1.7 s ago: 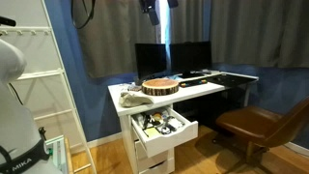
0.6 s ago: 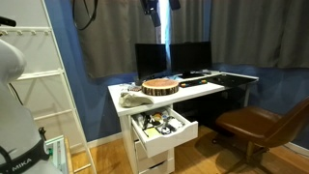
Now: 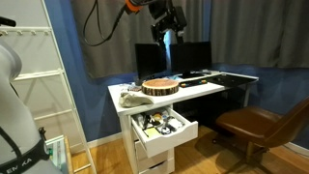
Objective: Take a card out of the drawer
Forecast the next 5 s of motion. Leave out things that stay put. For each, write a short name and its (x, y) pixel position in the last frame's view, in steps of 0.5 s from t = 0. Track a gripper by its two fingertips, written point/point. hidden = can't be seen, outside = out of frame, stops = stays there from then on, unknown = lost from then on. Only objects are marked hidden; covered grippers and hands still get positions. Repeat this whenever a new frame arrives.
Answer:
gripper: (182, 44)/(166, 51) (172, 58)/(164, 62) (170, 66)/(164, 70) (171, 66)/(165, 70) (169, 82)/(162, 84) (172, 100)/(165, 99) (176, 110)/(171, 109) (177, 111)/(172, 109) (178, 113)/(173, 112) (180, 115)/(174, 113) (179, 118)/(172, 115)

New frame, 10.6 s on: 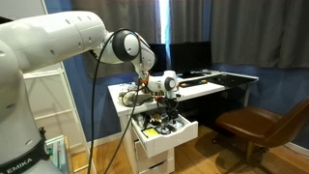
small white card: (175, 123) (175, 124) (174, 122) (173, 119) (169, 113) (165, 101) (167, 91) (170, 89) (172, 90) (172, 91) (171, 94)
gripper: (175, 123)/(171, 121) (173, 121)/(173, 121) (174, 120)/(173, 120) (173, 114)/(173, 113) (169, 108)/(169, 107) (166, 95)/(166, 95) (165, 84)/(165, 84) (168, 84)/(168, 84) (169, 85)/(169, 85) (170, 86)/(170, 86) (171, 89)/(171, 89)

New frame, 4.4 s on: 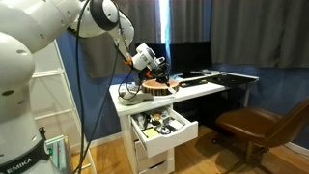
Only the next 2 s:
small white card: (172, 90) (171, 93) (170, 96) stops
gripper: (169, 85)/(169, 86) (171, 89)/(171, 89) (170, 90)/(170, 91) (172, 85)/(168, 88) (168, 74)/(159, 78)

